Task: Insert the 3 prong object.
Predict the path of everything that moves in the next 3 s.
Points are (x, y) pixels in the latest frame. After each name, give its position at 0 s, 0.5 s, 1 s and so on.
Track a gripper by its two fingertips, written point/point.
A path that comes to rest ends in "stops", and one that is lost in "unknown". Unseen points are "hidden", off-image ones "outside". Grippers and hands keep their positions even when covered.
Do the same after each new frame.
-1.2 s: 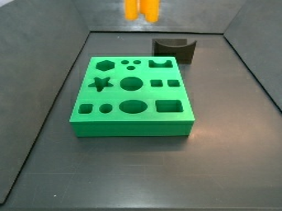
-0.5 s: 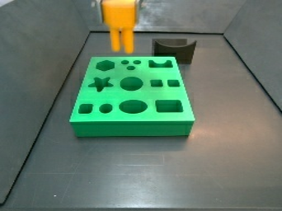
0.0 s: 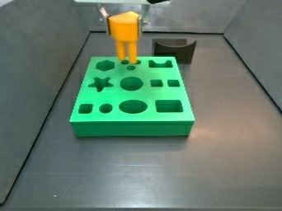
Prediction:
orange three-prong peg: (125, 35) (127, 40) (129, 42) (131, 42) (130, 44) (129, 50) (129, 57)
gripper: (132, 35)/(117, 34) (132, 41)/(119, 38) (137, 42)/(126, 37) (135, 42)/(124, 37) (132, 43)/(123, 38) (132, 50)/(123, 45) (133, 59)/(124, 54)

